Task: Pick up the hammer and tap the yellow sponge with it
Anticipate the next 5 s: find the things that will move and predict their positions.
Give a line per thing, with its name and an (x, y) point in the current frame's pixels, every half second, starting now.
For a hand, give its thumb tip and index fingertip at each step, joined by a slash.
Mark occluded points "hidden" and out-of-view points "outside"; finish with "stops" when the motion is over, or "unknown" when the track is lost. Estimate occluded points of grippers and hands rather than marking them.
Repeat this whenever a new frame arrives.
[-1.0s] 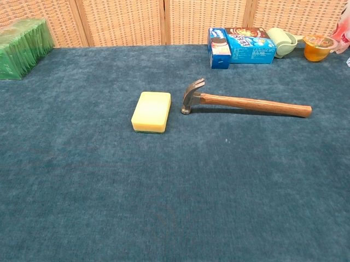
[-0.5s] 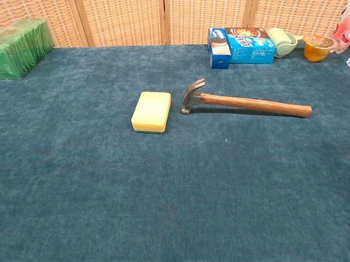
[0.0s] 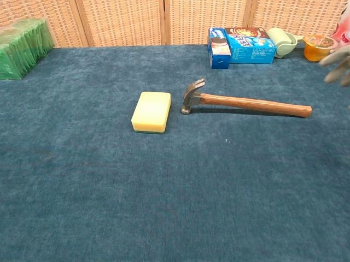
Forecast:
wooden-handled claw hammer: (241, 103) (241, 103) (241, 103) (241, 103) (242, 103) (243, 102) (237, 93) (226, 79) (223, 96) (230, 91) (219, 83)
five-fingered robot hand: (349, 109)/(320, 64) (286, 112)/(266, 73) (266, 108)/(251, 80) (253, 110)/(242, 91) (242, 113)/(235, 98) (230, 112)/(232, 97) (217, 103)/(226, 90) (200, 82)/(214, 70) (197, 102)/(209, 89) (204, 100)/(215, 86) (194, 88)/(208, 76)

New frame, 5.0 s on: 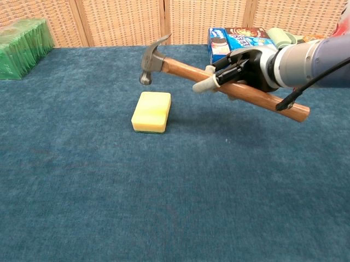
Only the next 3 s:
wooden-handled claw hammer: (219, 83) (223, 108) (244, 89) (272, 96) (287, 107) (287, 124) (287, 124)
five-fingered robot hand: (194, 88)/(208, 76) (200, 117)/(211, 102) (215, 96)/(227, 82) (245, 104)/(256, 90) (264, 116)/(269, 100) (270, 106)/(262, 81) (301, 85)/(299, 74)

